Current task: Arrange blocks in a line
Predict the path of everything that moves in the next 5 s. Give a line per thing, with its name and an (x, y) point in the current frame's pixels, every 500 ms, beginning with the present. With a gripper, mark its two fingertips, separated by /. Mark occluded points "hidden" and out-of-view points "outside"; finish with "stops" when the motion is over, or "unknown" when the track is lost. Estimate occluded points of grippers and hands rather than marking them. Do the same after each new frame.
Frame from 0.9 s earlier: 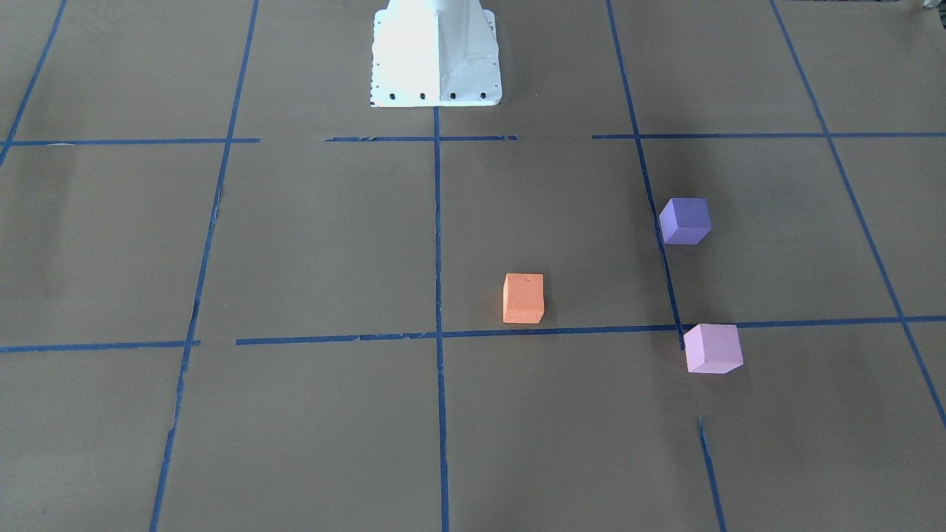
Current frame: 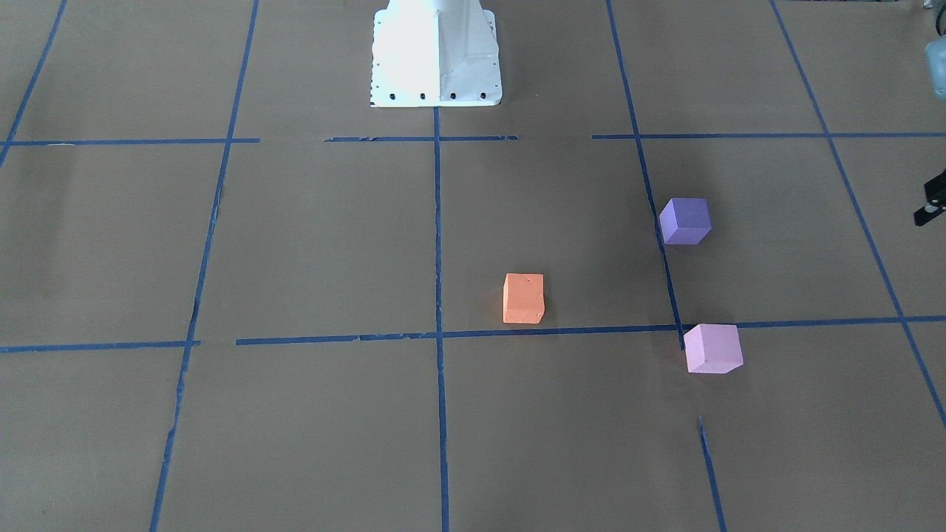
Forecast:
orange block: (523, 299) (523, 299) (523, 299) (523, 299) (523, 299) (523, 299) (538, 297) (643, 281) (674, 275) (681, 274) (687, 272)
robot's left gripper: outside/(919, 222) (806, 268)/(747, 250) (628, 273)/(572, 267) (570, 277)/(516, 276) (546, 286)/(494, 288) (547, 292)/(496, 295) (545, 292)/(514, 294) (651, 277)/(621, 279) (703, 266)/(675, 269) (703, 268)/(669, 270) (733, 270)/(684, 275)

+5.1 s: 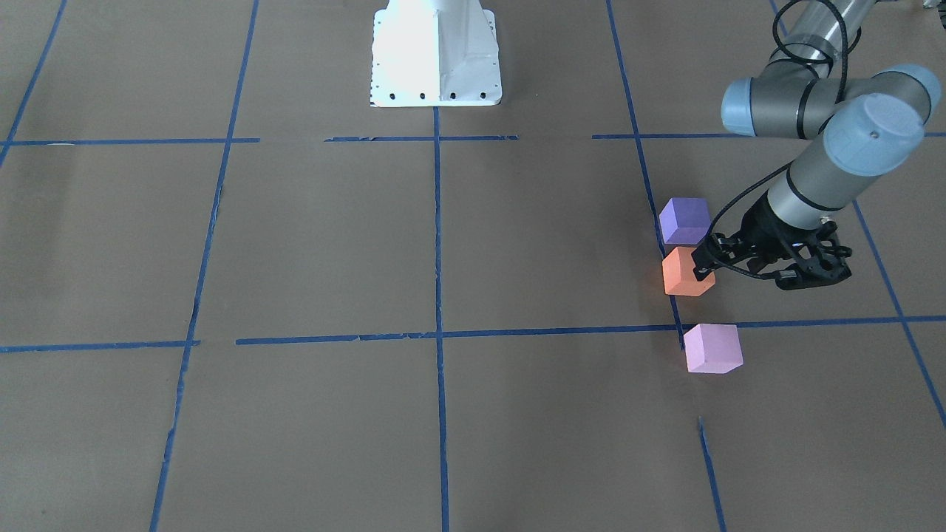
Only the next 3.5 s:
robot's left gripper: (745, 272)/(695, 276) (890, 271)/(831, 266) outside outside stops

